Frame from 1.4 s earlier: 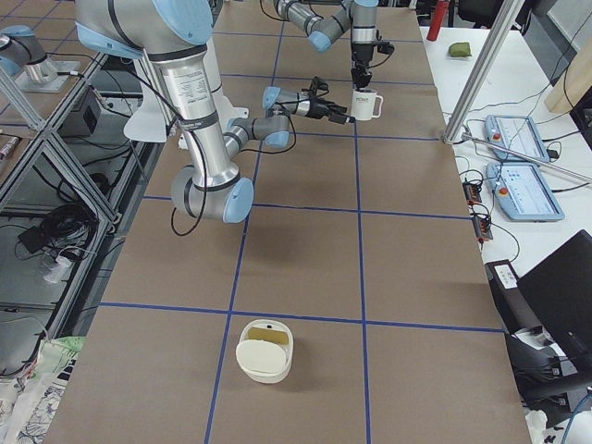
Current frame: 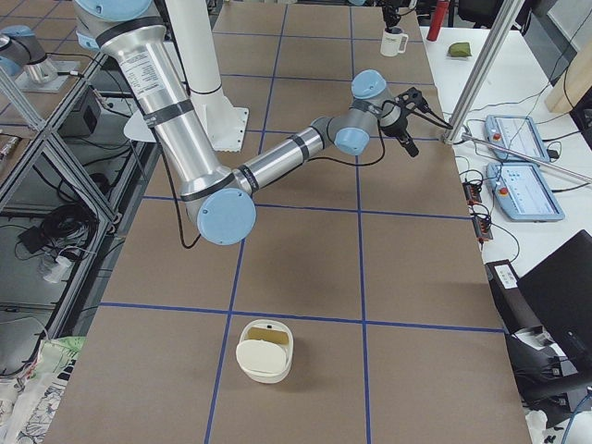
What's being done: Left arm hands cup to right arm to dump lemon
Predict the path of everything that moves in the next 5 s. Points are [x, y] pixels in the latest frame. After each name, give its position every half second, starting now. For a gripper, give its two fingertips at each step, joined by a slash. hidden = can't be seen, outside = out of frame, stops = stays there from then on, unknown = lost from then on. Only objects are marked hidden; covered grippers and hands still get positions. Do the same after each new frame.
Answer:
white mug: [393, 43] [369, 43] [346, 43] [330, 46] [324, 50] stops
robot's left gripper: [387, 37]/[388, 38] [362, 30]/[362, 31] [338, 31]/[338, 32] [326, 39]/[326, 40] [321, 44]/[322, 45] [321, 38]/[321, 46] [330, 23]/[330, 32] [349, 0]/[345, 11] outside/[343, 5] outside/[340, 4] outside/[340, 1]
robot's right gripper: [402, 137]/[415, 154] [395, 161]/[406, 183] [375, 180]/[385, 204] [356, 198]/[364, 223] [352, 202]/[359, 227] [351, 205]/[358, 230] [345, 211]/[351, 237] [343, 235]/[350, 263] [328, 267]/[334, 298] [320, 276]/[326, 309] [315, 281]/[319, 314]

